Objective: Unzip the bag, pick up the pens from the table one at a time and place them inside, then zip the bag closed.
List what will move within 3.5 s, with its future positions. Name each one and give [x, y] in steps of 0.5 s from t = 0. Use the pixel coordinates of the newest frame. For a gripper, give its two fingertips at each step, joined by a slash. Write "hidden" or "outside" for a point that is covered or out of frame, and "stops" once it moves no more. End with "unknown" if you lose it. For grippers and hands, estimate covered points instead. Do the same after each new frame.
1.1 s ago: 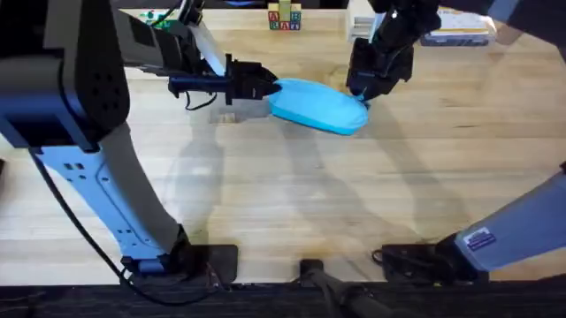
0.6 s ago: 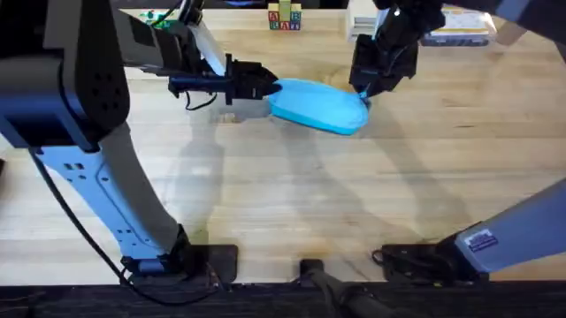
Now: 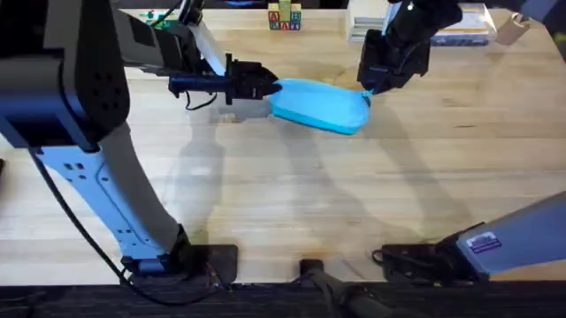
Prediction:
robot's left gripper: [280, 82]/[280, 82] [280, 82]/[280, 82] [284, 83]/[284, 83] [279, 82]/[279, 82] [279, 82]/[279, 82] [279, 82]/[279, 82] [279, 78]/[280, 85] [275, 70]/[279, 93]
robot's right gripper: [375, 87]/[375, 87] [388, 106]/[388, 107] [405, 121]/[405, 121] [432, 129]/[432, 129] [451, 92]/[452, 92] [412, 95]/[431, 93] [387, 101]/[443, 92] [387, 102]/[444, 93]

